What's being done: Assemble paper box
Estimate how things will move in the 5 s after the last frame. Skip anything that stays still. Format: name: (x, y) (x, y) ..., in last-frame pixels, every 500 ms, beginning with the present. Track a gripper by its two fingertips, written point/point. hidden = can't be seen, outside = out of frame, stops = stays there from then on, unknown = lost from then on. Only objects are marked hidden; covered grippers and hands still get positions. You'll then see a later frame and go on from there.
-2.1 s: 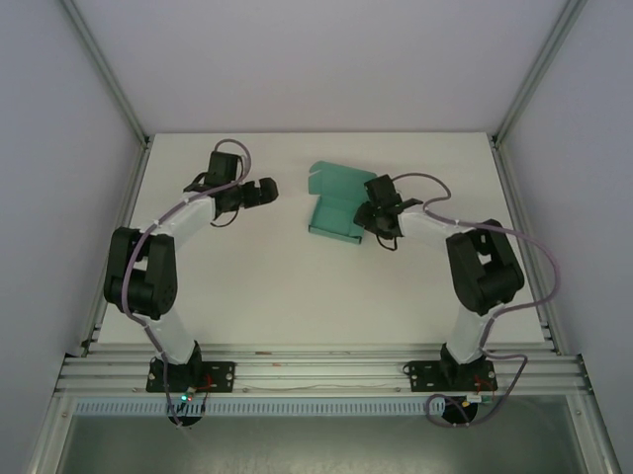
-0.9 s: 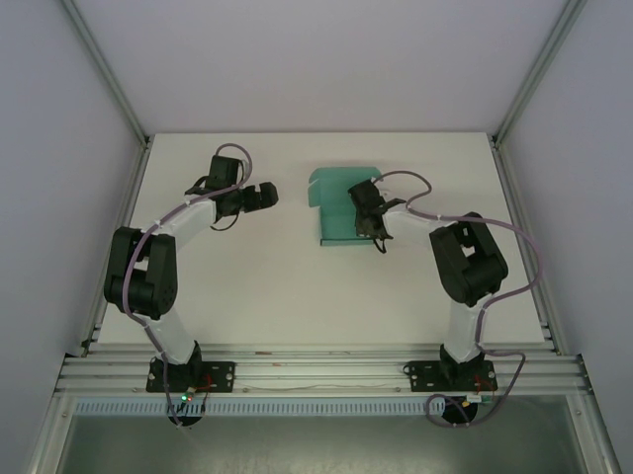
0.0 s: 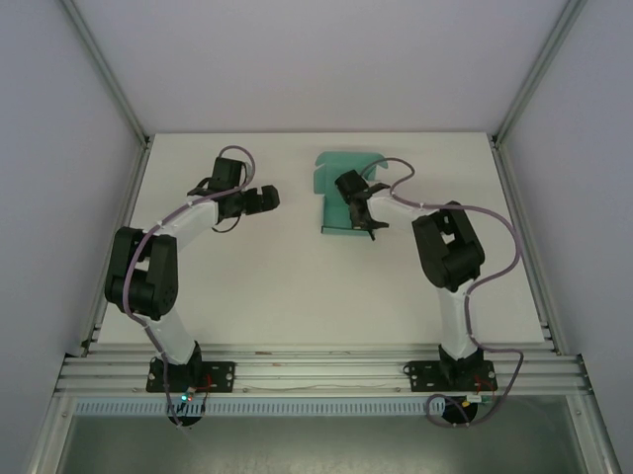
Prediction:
green paper box: (349, 194) (352, 194) (350, 208) (350, 208) (350, 208) (349, 206) (347, 207) (348, 201) (353, 197) (353, 198) (352, 209)
left gripper: (278, 195)/(279, 199) (278, 196)/(279, 200) (281, 197)/(282, 201) (289, 192)/(290, 197) (293, 192)/(293, 197) (292, 193)/(293, 198) (292, 195)/(292, 200) stops
right gripper: (358, 221)/(360, 226) (359, 223)/(361, 228) (362, 221)/(363, 226) (367, 206)/(368, 213) (365, 221)/(366, 227) (364, 222)/(366, 227) (362, 225)/(364, 230) (363, 222)/(366, 227) (370, 222)/(372, 226) (372, 223)/(374, 227) (372, 230)/(374, 234)

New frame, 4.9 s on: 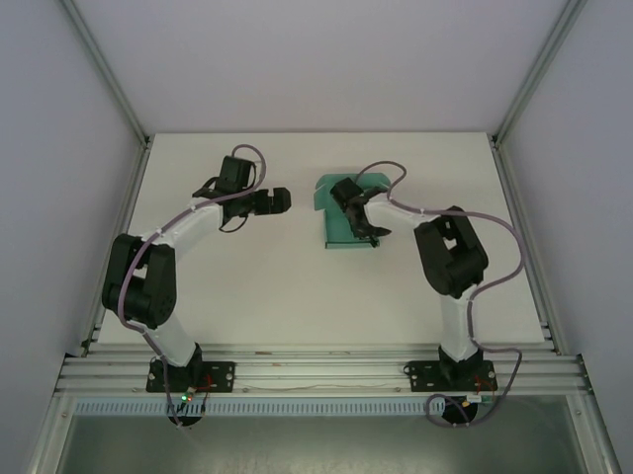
green paper box: (352, 209) (352, 209) (352, 209) (352, 209) (348, 203) (345, 203) (351, 199) stops
left gripper: (290, 198)/(290, 202) (293, 199)/(293, 203) (322, 194)/(321, 199) (318, 193)/(315, 199) (318, 191)/(315, 196) (315, 193)/(314, 199) stops
right gripper: (374, 232)/(376, 236) (366, 223)/(368, 228) (377, 198)/(378, 204) (374, 194)/(378, 200) (378, 190)/(382, 198) (368, 189)/(370, 196) (368, 210)/(370, 217) (368, 213)/(370, 219) (366, 208)/(368, 214) (366, 205)/(368, 211) (373, 207)/(375, 213)

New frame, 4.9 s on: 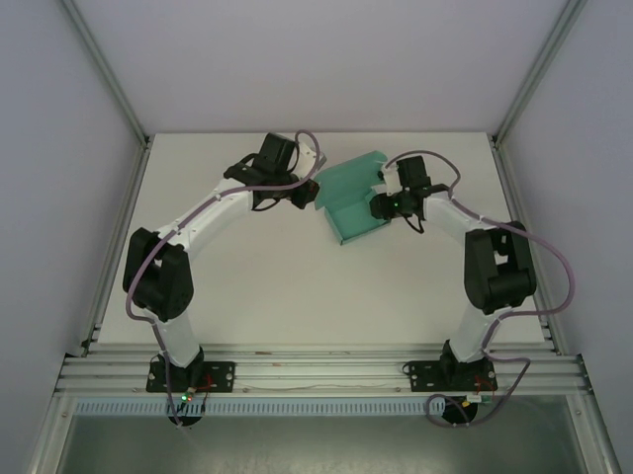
green paper box: (354, 197) (353, 198) (355, 193) (356, 188) (356, 185) (353, 183) (352, 183) (354, 182) (365, 180) (369, 183) (353, 192)
left gripper: (314, 197)/(311, 202) (315, 197)/(312, 202) (315, 195)/(312, 201) (316, 194)/(313, 200) (316, 193)/(313, 198) (314, 191)/(311, 197) (314, 193)/(311, 199) (315, 193)/(312, 199) (315, 190)/(312, 196) (322, 188)/(319, 195) (327, 191)/(324, 198)
right gripper: (372, 206)/(374, 212) (376, 210)/(378, 216) (375, 207)/(377, 212) (375, 203)/(377, 209) (372, 199)/(374, 205) (365, 196)/(367, 202) (364, 196)/(366, 202) (370, 195)/(372, 202) (374, 198)/(377, 204) (374, 205)/(377, 211) (369, 211)/(372, 217)

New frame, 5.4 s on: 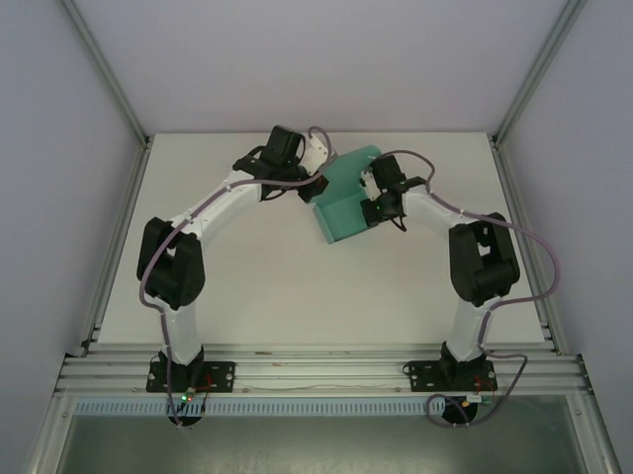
green paper box: (346, 195) (345, 197) (347, 194) (348, 191) (349, 192) (349, 192) (347, 195) (340, 227) (339, 236) (338, 234) (338, 230)
left gripper: (318, 192)/(315, 198) (318, 196)/(314, 202) (320, 196)/(315, 202) (321, 196)/(316, 201) (321, 196)/(316, 201) (320, 196)/(315, 201) (319, 196)/(314, 202) (317, 211)/(308, 220) (318, 222)/(313, 229) (310, 218)/(305, 224) (305, 212)/(301, 218)
right gripper: (366, 214)/(369, 220) (363, 210)/(366, 216) (360, 209)/(363, 214) (357, 208)/(360, 213) (359, 205)/(361, 211) (361, 202)/(363, 208) (365, 209)/(367, 216) (373, 210)/(377, 218) (372, 220)/(376, 227) stops

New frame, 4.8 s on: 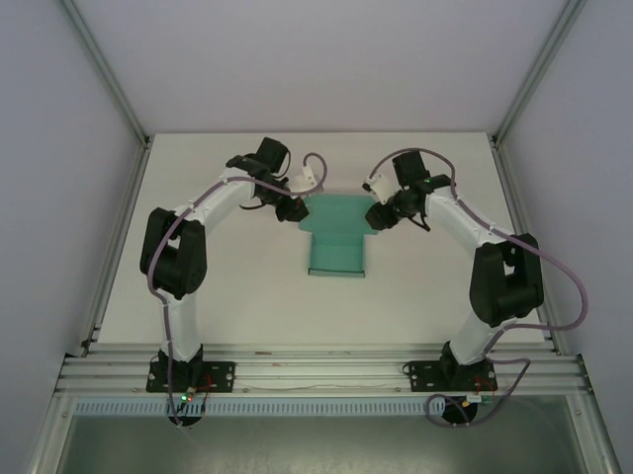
green paper box: (337, 233) (343, 213) (347, 191) (340, 190) (338, 199) (331, 208) (326, 213) (326, 219) (329, 221) (330, 224) (326, 227)
left gripper: (304, 214)/(300, 219) (312, 200)/(308, 205) (320, 183)/(317, 190) (322, 182)/(320, 192) (328, 193)/(326, 203) (321, 181)/(319, 189) (310, 173)/(309, 181) (308, 200)/(305, 208) (309, 203)/(307, 211) (306, 207)/(304, 214) (303, 210)/(300, 216)
right gripper: (369, 218)/(373, 225) (371, 203)/(373, 210) (364, 186)/(364, 193) (354, 191)/(353, 198) (351, 202)/(350, 210) (346, 210)/(345, 219) (342, 217)/(343, 226) (343, 228)/(345, 237) (344, 232)/(350, 242) (343, 219)/(358, 232) (339, 211)/(361, 228)

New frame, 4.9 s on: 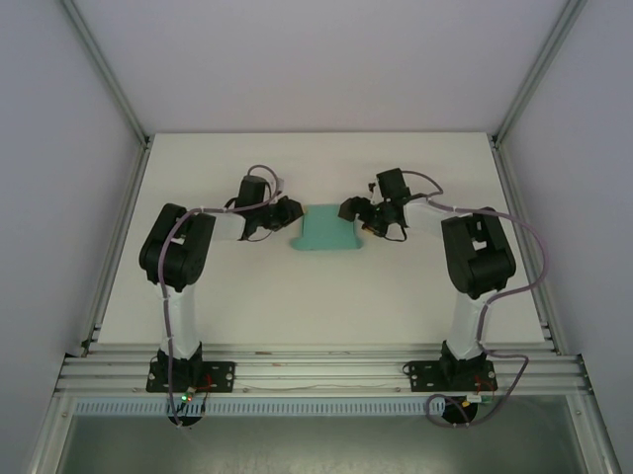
green paper box: (327, 227) (324, 224) (330, 214) (342, 200) (340, 210) (340, 210) (336, 210) (334, 220) (332, 231) (330, 238) (330, 238)
left gripper: (304, 210)/(301, 216) (302, 206)/(299, 212) (310, 191)/(312, 203) (329, 194)/(337, 235) (325, 196)/(328, 229) (323, 197)/(325, 226) (319, 200)/(321, 225) (317, 211)/(318, 231) (316, 223)/(315, 238) (315, 231)/(313, 243) (315, 230)/(313, 242)
right gripper: (340, 211)/(363, 228) (335, 210)/(354, 227) (340, 202)/(356, 217) (351, 185)/(362, 208) (349, 194)/(358, 218) (350, 194)/(356, 219) (369, 183)/(385, 220) (370, 195)/(383, 224) (366, 212)/(373, 228) (362, 223)/(366, 231) (360, 225)/(363, 234)

